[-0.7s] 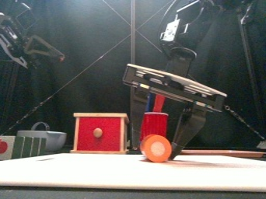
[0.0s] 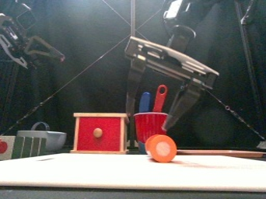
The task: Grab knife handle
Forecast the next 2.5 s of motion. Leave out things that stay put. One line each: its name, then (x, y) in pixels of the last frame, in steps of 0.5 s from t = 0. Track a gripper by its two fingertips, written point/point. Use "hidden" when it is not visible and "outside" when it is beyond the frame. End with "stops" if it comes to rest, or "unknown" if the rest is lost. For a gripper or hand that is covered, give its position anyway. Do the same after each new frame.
left gripper: (63, 60)/(62, 58) (64, 60)/(62, 58) (64, 62)/(63, 61) (65, 64)/(64, 62) (65, 66)/(64, 64) (65, 67)/(64, 66)
right gripper: (129, 116)/(164, 130) (130, 64)/(157, 84) (133, 53)/(152, 70) (143, 65)/(153, 75) (152, 81)/(159, 88) (158, 92)/(162, 97)

